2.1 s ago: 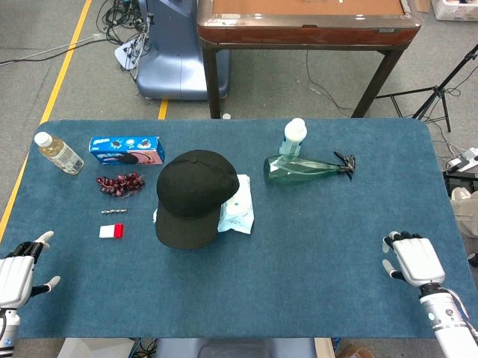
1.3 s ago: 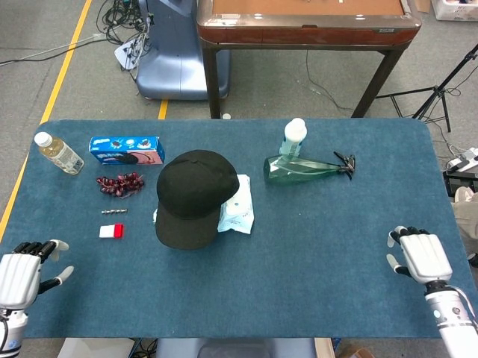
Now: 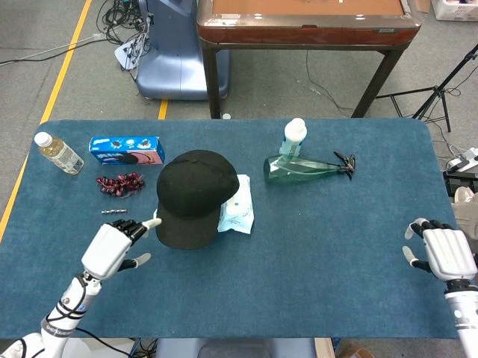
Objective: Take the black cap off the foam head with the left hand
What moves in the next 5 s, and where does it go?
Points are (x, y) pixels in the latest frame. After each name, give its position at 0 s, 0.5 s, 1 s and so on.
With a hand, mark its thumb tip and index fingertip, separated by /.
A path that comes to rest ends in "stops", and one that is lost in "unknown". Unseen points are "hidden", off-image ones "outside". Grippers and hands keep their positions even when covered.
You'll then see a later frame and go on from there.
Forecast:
left robot hand: (150, 255)/(161, 221) (165, 257)/(178, 224) (173, 254)/(187, 222) (176, 256)/(190, 225) (176, 255)/(190, 226) (179, 251)/(194, 224) (183, 248)/(194, 221) (182, 246)/(189, 226) (183, 243)/(185, 232) (181, 242)/(183, 235) (179, 236)/(181, 230)

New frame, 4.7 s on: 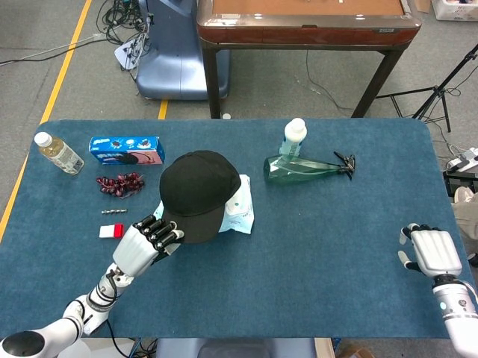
black baseball cap: (198, 195) (197, 192) (196, 184) (196, 174) (195, 159) (171, 133) (113, 139) (102, 173) (103, 193) (94, 208) (87, 221)
left robot hand: (181, 241)/(183, 234) (178, 233)/(180, 227) (171, 220)/(174, 213) (167, 202)/(170, 195) (167, 187)/(170, 180) (150, 162)/(151, 154) (99, 175)/(99, 167) (93, 206)/(94, 199) (104, 228)/(107, 220) (96, 242)/(100, 226) (83, 255)/(89, 228)

